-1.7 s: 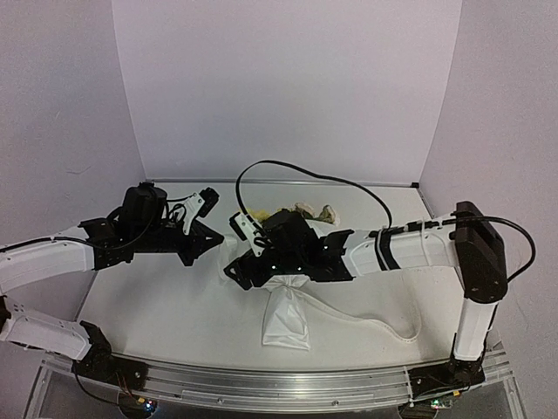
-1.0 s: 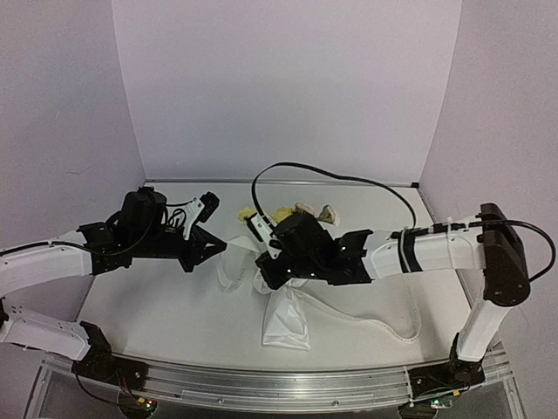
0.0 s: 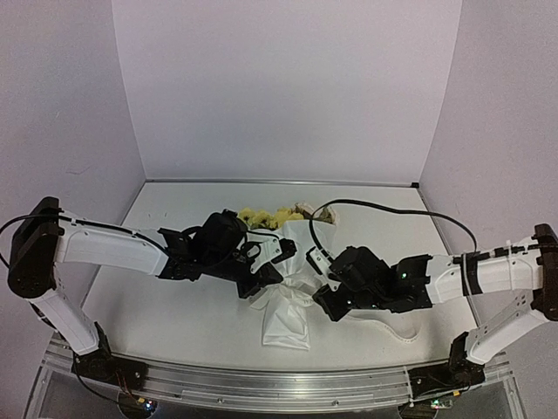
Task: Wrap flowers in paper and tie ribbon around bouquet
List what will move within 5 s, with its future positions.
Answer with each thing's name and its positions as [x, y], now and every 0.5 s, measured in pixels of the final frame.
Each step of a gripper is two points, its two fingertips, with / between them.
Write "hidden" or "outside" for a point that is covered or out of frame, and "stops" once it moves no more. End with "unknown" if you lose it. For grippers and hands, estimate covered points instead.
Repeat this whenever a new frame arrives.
cream printed ribbon: [327, 308] [329, 309] [331, 310] [331, 310] [329, 309] [320, 305] [309, 298] [301, 292] [299, 290] stops
robot's left gripper: [281, 279]/[281, 280] [288, 300]/[288, 301] [293, 298]/[293, 300] [295, 300]/[295, 302] [301, 282]/[302, 302] [282, 239]/[290, 263] [276, 220]/[282, 245] [291, 225]/[294, 249] [300, 235]/[300, 258] [306, 244]/[306, 255] [307, 236]/[307, 237]
robot's right gripper: [314, 298]/[321, 292] [343, 298]/[369, 284] [411, 306]/[438, 306] [419, 320]/[442, 324] [415, 326]/[429, 331] [410, 316]/[410, 316] [334, 248]/[334, 248] [310, 257]/[310, 257] [308, 253]/[308, 253] [307, 252]/[307, 252] [318, 251]/[328, 242]

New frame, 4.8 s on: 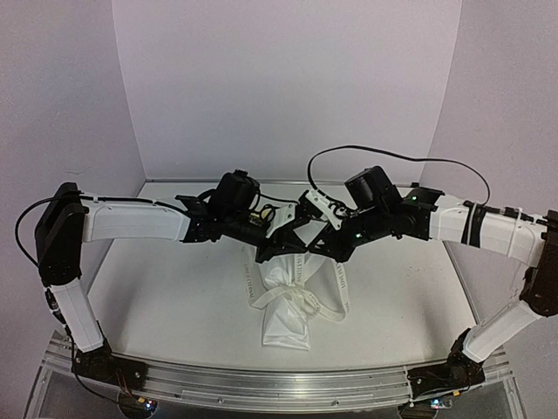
cream printed ribbon: [299, 289] [294, 287] [289, 286] [284, 284] [283, 285] [283, 286] [283, 285] [282, 283] [284, 282] [289, 281] [294, 284]
robot's left gripper: [306, 249]/[306, 250] [301, 227]/[301, 228] [292, 226]/[292, 226] [288, 220]/[288, 221] [282, 225]/[282, 226] [273, 222]/[273, 222] [262, 247]/[262, 247] [264, 253]/[265, 253] [289, 238]/[289, 238] [313, 246]/[314, 245] [318, 250]/[318, 249]
robot's right gripper: [309, 249]/[311, 247] [330, 264]/[342, 256] [314, 297]/[326, 293] [314, 295]/[322, 293] [313, 299]/[317, 298] [322, 288]/[322, 288] [321, 274]/[321, 274] [315, 272]/[315, 272] [309, 269]/[309, 269] stops

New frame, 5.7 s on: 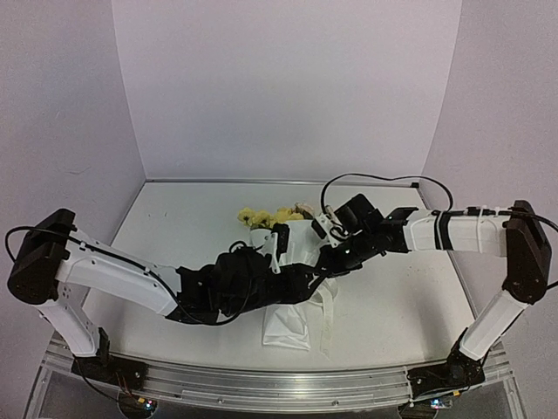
robot's left gripper: [311, 274]/[324, 273] [251, 227]/[258, 228] [279, 265]/[285, 272] [292, 284]/[301, 292] [299, 279]/[301, 281] [288, 279]/[289, 279] [284, 292]/[284, 292] [297, 312]/[297, 312] [315, 301]/[322, 308] [299, 268]/[310, 281] [273, 252]/[283, 260]
robot's right gripper: [315, 272]/[315, 272] [307, 280]/[307, 280] [310, 276]/[310, 276] [302, 284]/[302, 284] [303, 283]/[303, 283] [303, 282]/[303, 282] [309, 268]/[309, 268] [302, 256]/[302, 256] [300, 255]/[300, 255] [301, 261]/[301, 261] [300, 262]/[300, 262]

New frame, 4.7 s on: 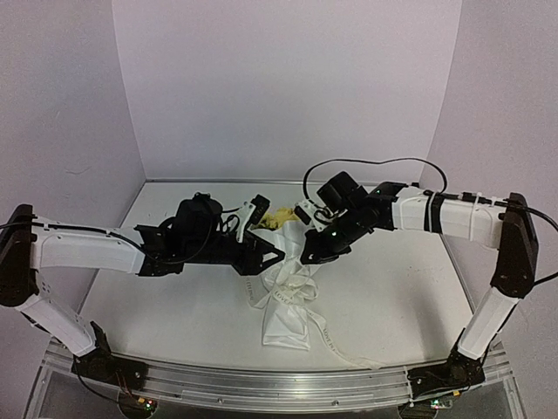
robot's left gripper: [273, 249]/[284, 257] [278, 256]/[287, 264] [283, 262]/[289, 268] [286, 260]/[287, 260] [282, 254]/[282, 254] [282, 253]/[282, 253] [282, 253]/[282, 253] [281, 249]/[282, 249] [278, 251]/[278, 251] [281, 256]/[282, 257] [293, 270]/[294, 271]
robot's right gripper: [302, 261]/[302, 261] [296, 265]/[296, 265] [292, 266]/[292, 266] [295, 271]/[307, 266] [308, 301]/[320, 291] [302, 307]/[310, 299] [305, 312]/[308, 309] [323, 303]/[323, 303] [316, 292]/[316, 292] [305, 296]/[305, 296] [301, 286]/[301, 286]

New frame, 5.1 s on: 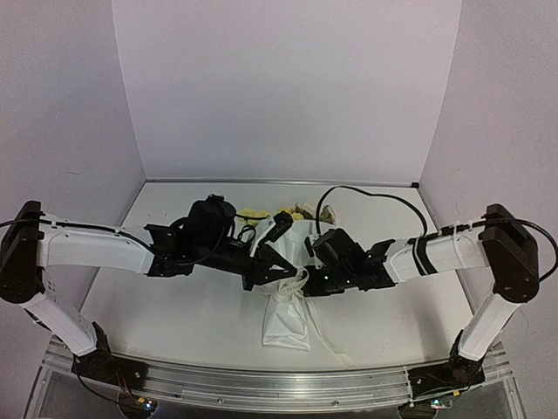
cream printed ribbon: [299, 297] [307, 309] [303, 307] stops
robot's left gripper: [295, 272]/[295, 272] [312, 310]/[312, 312] [306, 287]/[314, 307] [276, 255]/[281, 258] [280, 275]/[282, 277] [282, 279]/[287, 283] [280, 271]/[286, 275] [278, 276]/[282, 279] [283, 281]/[288, 285] [283, 278]/[291, 285] [283, 273]/[291, 280]
robot's right gripper: [301, 285]/[301, 285] [302, 285]/[302, 285] [299, 284]/[299, 284] [294, 282]/[294, 282] [290, 280]/[290, 280] [288, 282]/[288, 282] [290, 285]/[290, 285] [289, 283]/[289, 283] [288, 283]/[288, 283] [287, 284]/[287, 284] [283, 281]/[283, 281]

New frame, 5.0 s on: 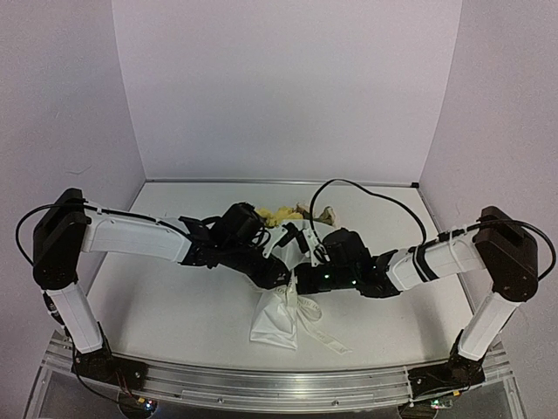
cream printed ribbon: [301, 306] [299, 306] [299, 306] [299, 306] [300, 305] [299, 305] [299, 305] [298, 305] [298, 304] [297, 300] [292, 295]
robot's left gripper: [283, 273]/[291, 280] [277, 268]/[284, 274] [278, 272]/[286, 277] [278, 273]/[286, 279] [281, 275]/[287, 280] [283, 276]/[284, 277] [281, 277]/[281, 277] [282, 273]/[282, 273] [282, 273]/[282, 273] [270, 276]/[270, 276] [251, 271]/[251, 272]
robot's right gripper: [283, 281]/[283, 281] [285, 283]/[285, 283] [284, 279]/[284, 279] [285, 280]/[285, 280] [285, 278]/[285, 278] [287, 282]/[291, 282] [309, 292]/[322, 290] [320, 311]/[334, 307] [314, 314]/[325, 311] [331, 308]/[331, 308] [333, 280]/[333, 280]

